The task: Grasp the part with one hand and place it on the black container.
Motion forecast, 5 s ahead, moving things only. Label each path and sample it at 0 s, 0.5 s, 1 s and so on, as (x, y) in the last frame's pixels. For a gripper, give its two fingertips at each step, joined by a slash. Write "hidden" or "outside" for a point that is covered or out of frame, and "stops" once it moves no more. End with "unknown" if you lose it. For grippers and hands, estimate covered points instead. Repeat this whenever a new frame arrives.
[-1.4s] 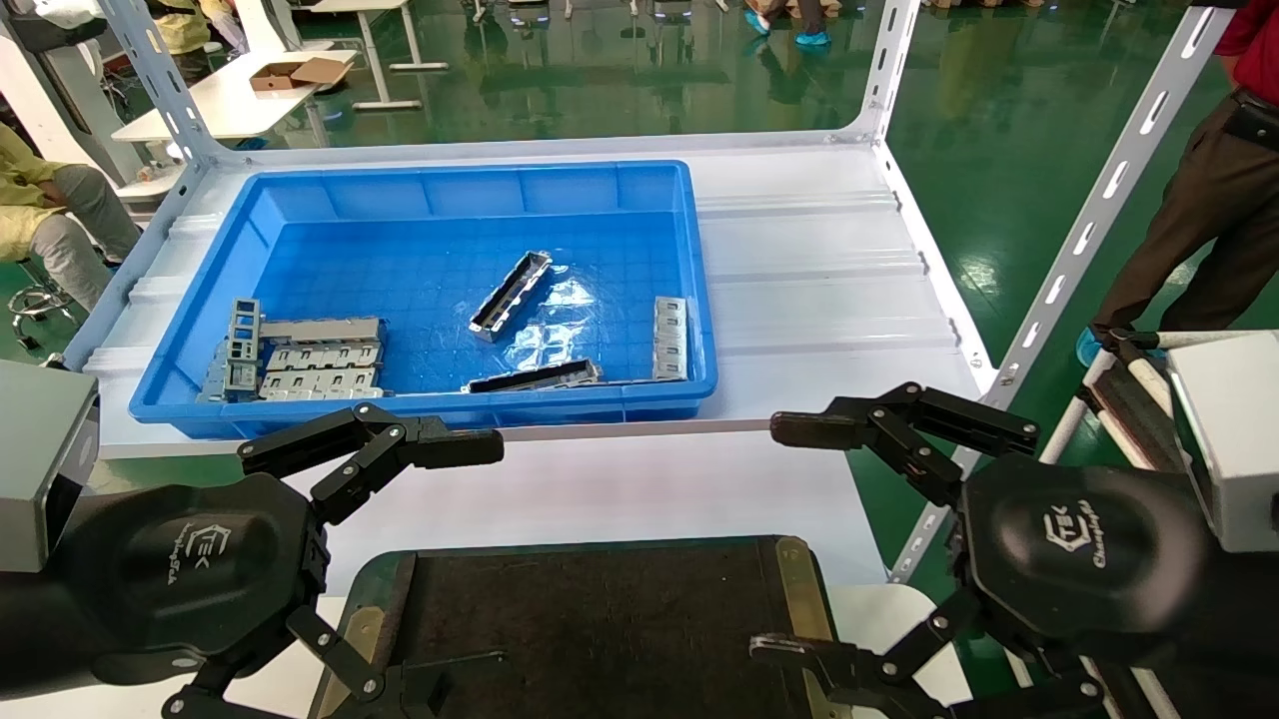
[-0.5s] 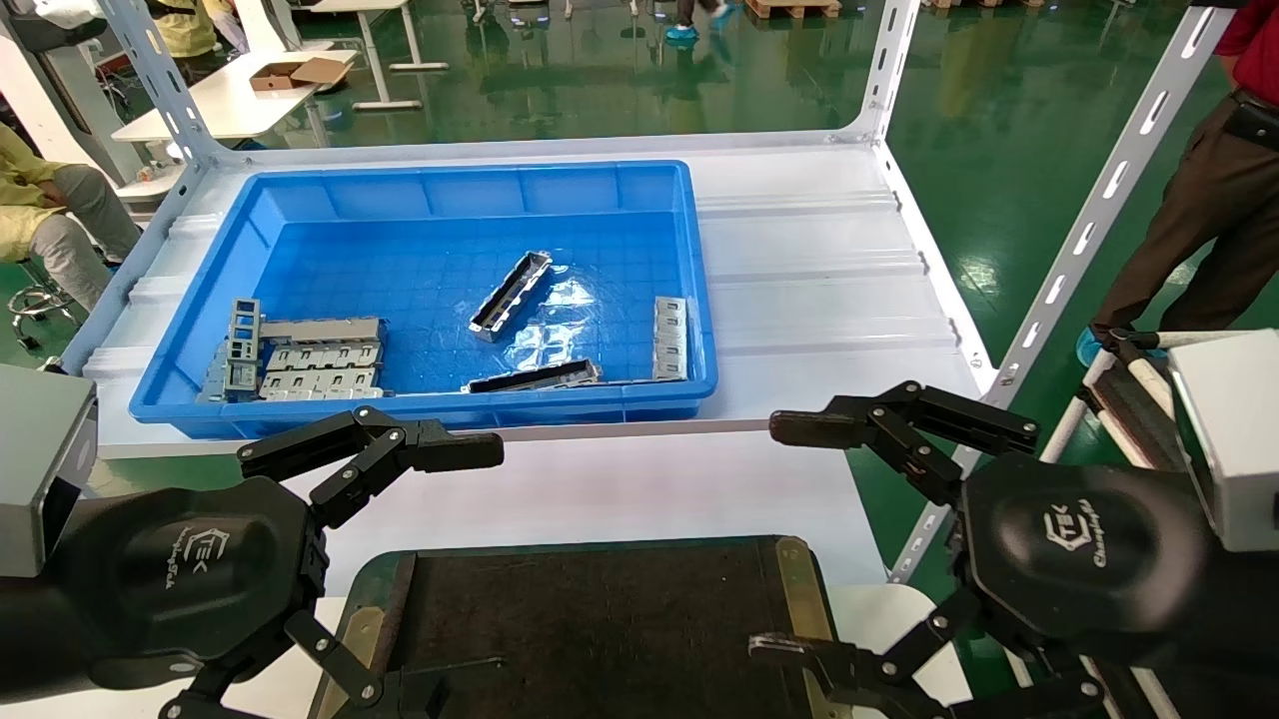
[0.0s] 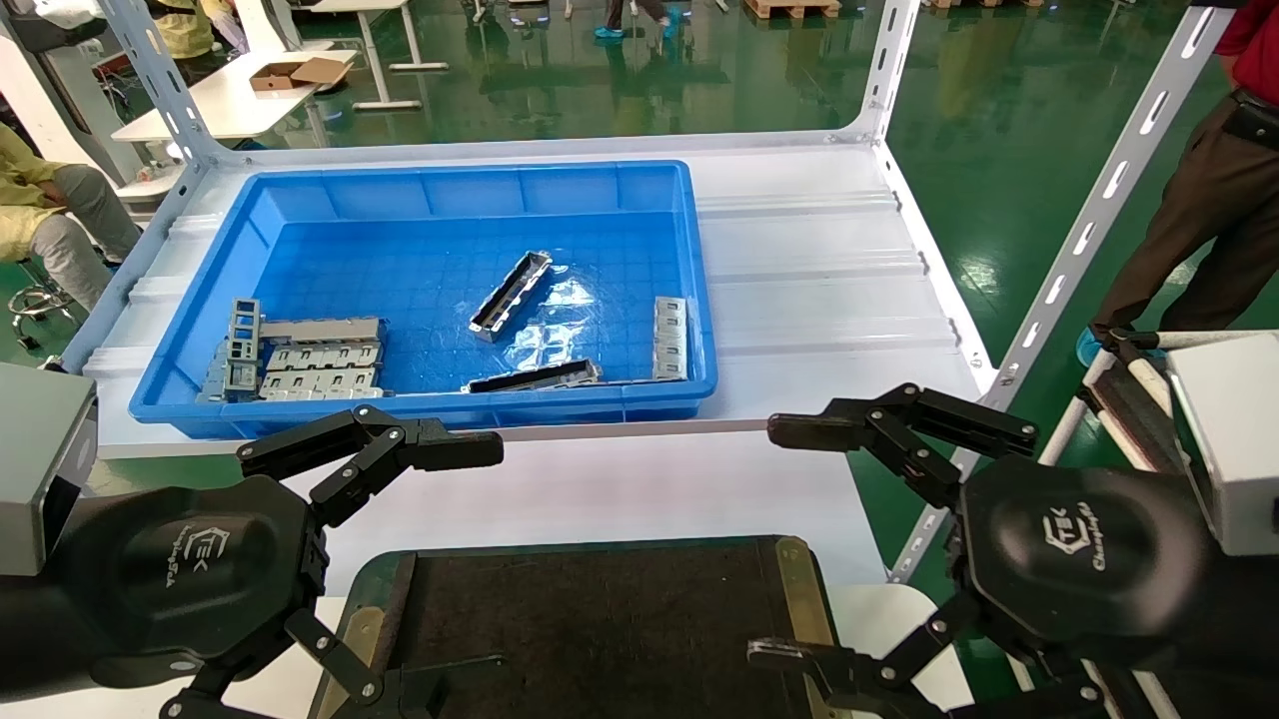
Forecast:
silver metal bracket: (510, 294) (510, 294) (510, 294) (510, 294) (510, 294) (510, 294) (510, 294) (510, 294) (509, 264) (508, 214) (542, 211)
robot's left gripper: (495, 623)/(490, 460) (495, 624)/(490, 461) (507, 578)/(494, 432) (527, 471)/(494, 359) (536, 330)/(483, 259) (530, 277)/(471, 228) (531, 288)/(475, 246) (516, 296)/(467, 264) (501, 296)/(474, 279) (499, 255)/(484, 247) (532, 180)/(517, 170)
robot's right gripper: (824, 628)/(828, 460) (823, 630)/(827, 462) (823, 632)/(826, 463) (823, 632)/(826, 463) (823, 632)/(826, 463) (823, 632)/(826, 463) (822, 631)/(825, 463) (813, 616)/(817, 472) (795, 578)/(799, 498) (790, 548)/(791, 523) (789, 539)/(790, 531)

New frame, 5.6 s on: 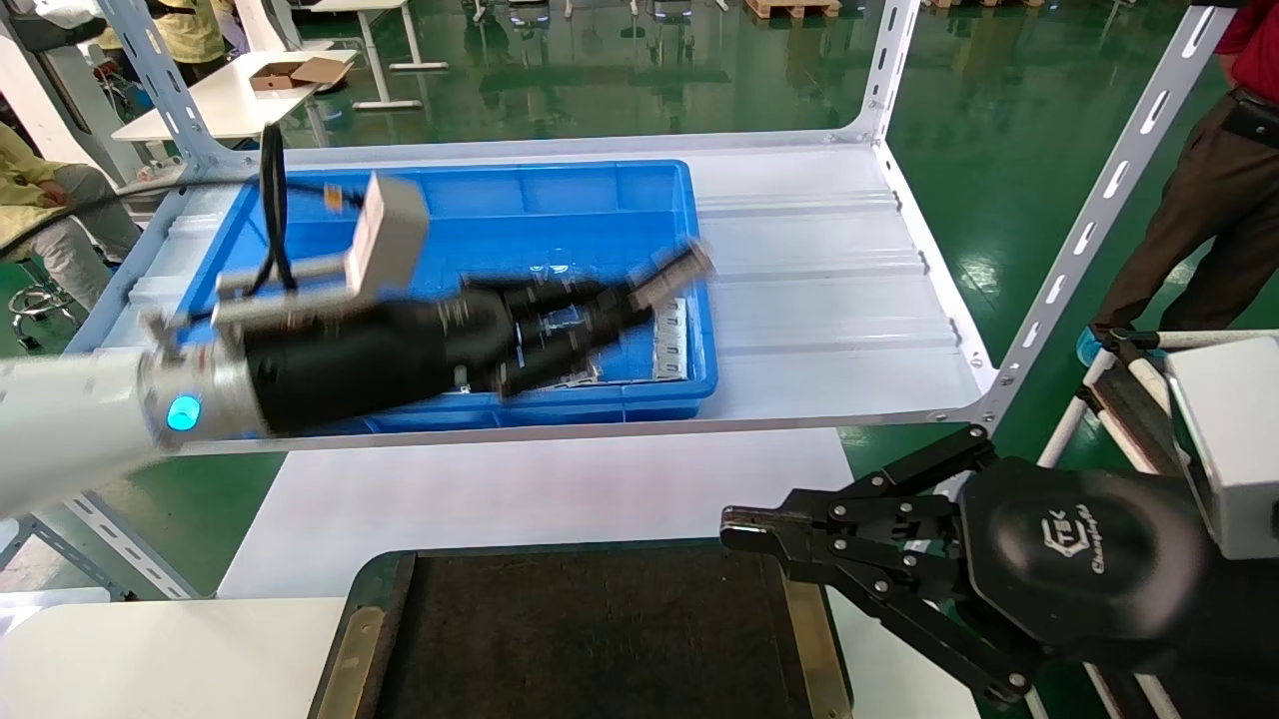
silver metal bracket: (646, 294) (648, 468) (638, 561) (631, 579) (633, 581) (614, 596) (603, 616) (598, 632) (598, 636) stops
robot's left gripper: (621, 301)/(610, 286) (650, 496)/(639, 479) (634, 576)/(620, 566) (638, 578)/(623, 573) (639, 579)/(624, 577) (622, 595)/(607, 595) (615, 619)/(600, 619) (607, 634)/(591, 636) (605, 642)/(589, 644) (610, 627)/(582, 631) (598, 580)/(547, 585)
robot's right gripper: (789, 539)/(790, 531) (789, 539)/(790, 531) (789, 539)/(790, 531) (789, 539)/(790, 531) (789, 539)/(790, 531) (789, 539)/(790, 531) (789, 539)/(790, 531) (789, 539)/(790, 531) (789, 540)/(790, 530) (791, 557)/(793, 515) (802, 596)/(806, 485)

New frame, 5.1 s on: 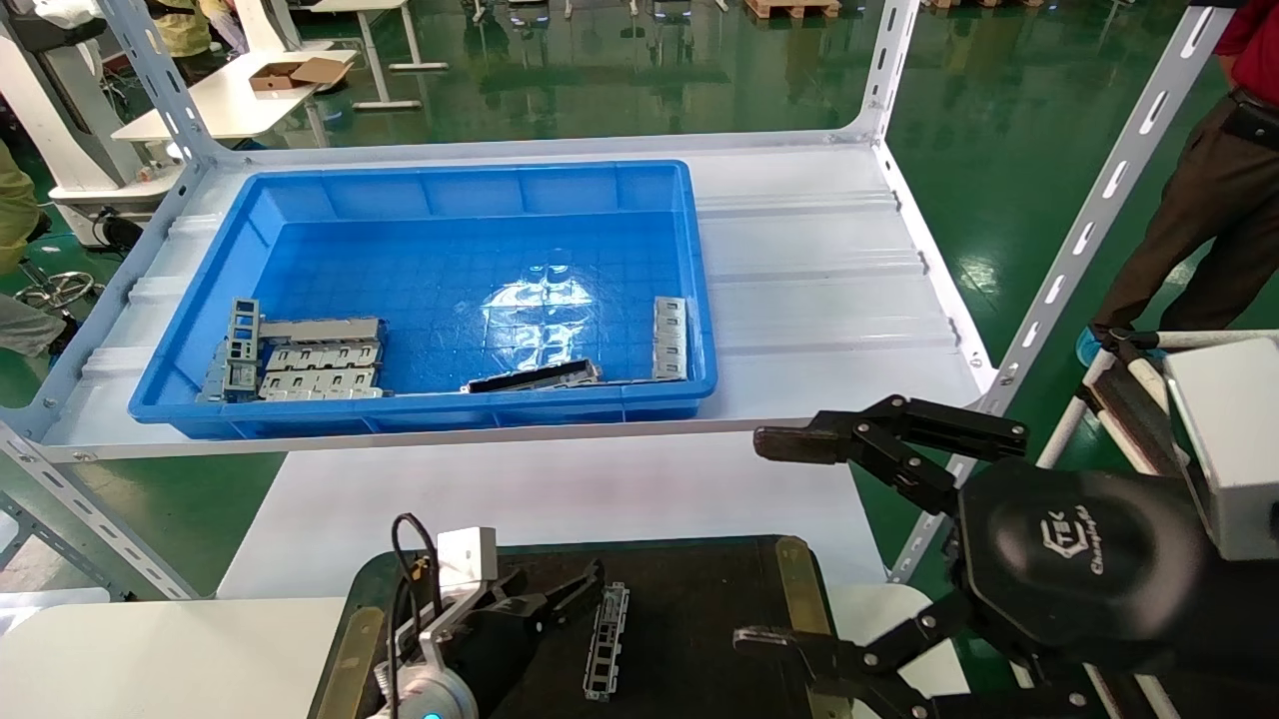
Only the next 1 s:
robot's left gripper: (592, 572)/(537, 575) (544, 556)/(479, 539) (497, 573)/(434, 536)
robot's right gripper: (805, 603)/(810, 480) (821, 628)/(824, 465) (823, 632)/(826, 463)

